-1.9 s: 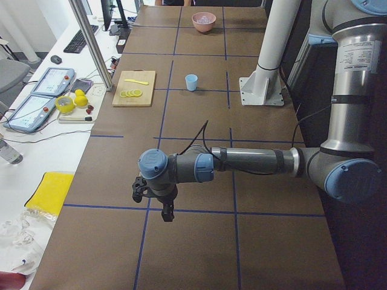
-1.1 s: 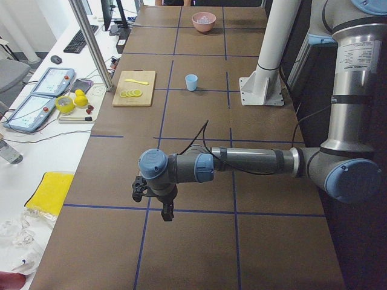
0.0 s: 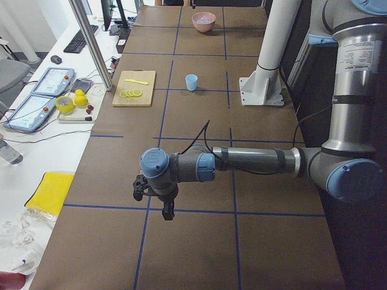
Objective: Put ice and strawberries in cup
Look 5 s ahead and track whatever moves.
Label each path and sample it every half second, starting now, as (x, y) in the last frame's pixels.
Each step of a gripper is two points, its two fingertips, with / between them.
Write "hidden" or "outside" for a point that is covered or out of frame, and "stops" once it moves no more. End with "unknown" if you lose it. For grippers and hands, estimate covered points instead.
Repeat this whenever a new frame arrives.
robot's right gripper: (195, 12)/(192, 7) (201, 15)/(198, 11) (203, 19)/(199, 15) (203, 21)/(199, 18) (203, 23)/(200, 20) stops

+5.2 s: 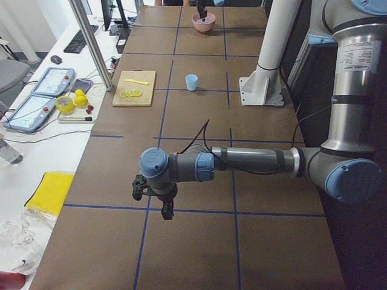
clear ice cube: (203, 21) (203, 20) (202, 20) (200, 15) (195, 16) (188, 21) (185, 29) (191, 54) (193, 68) (193, 74) hidden
robot's right gripper: (205, 24)/(202, 21) (204, 23)/(203, 22) (203, 23)/(202, 22) (201, 17)/(200, 16) (194, 8)/(193, 7) (184, 11)/(184, 11) (186, 31)/(186, 30) (193, 54)/(193, 52) (194, 72)/(194, 70) (193, 76)/(193, 74) (193, 77)/(193, 75)

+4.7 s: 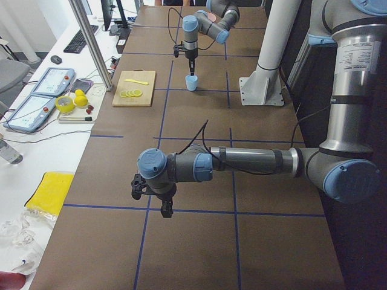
robot's left gripper: (171, 213)/(173, 191) (171, 213)/(173, 191) (170, 213)/(173, 191) (170, 212)/(172, 190) (169, 211)/(171, 189) (167, 208)/(170, 186) (167, 206)/(169, 184) (167, 204)/(169, 183) (167, 202)/(169, 180) stops
robot's right gripper: (193, 77)/(193, 75) (193, 77)/(192, 75) (193, 78)/(192, 72) (188, 67)/(188, 59) (185, 49)/(185, 42) (191, 35)/(188, 28) (195, 24)/(191, 17) (202, 19)/(198, 13) (206, 19)/(201, 14) (207, 20)/(203, 16) (208, 21)/(204, 18)

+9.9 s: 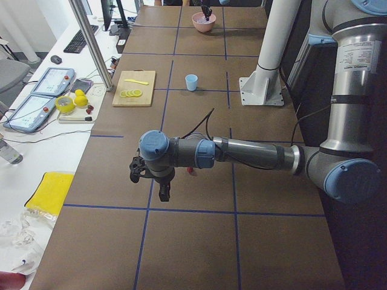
clear ice cube: (207, 21) (200, 21) (192, 22) (189, 32) (188, 53) (189, 69) (191, 74) (192, 77) hidden hidden hidden
robot's right gripper: (209, 23)/(207, 23) (204, 17)/(203, 16) (193, 16)/(192, 15) (188, 32)/(187, 31) (187, 51)/(187, 49) (189, 72)/(189, 70) (192, 78)/(191, 76) (192, 79)/(192, 77) (192, 80)/(192, 72) (188, 65)/(188, 58) (185, 45)/(185, 37)

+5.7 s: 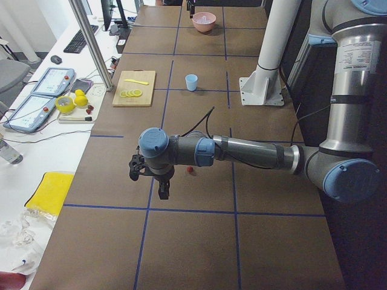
robot's right gripper: (191, 21)/(189, 14) (197, 12)/(193, 7) (201, 14)/(196, 9) (202, 19)/(198, 14) (204, 20)/(200, 15) (206, 21)/(202, 18) stops

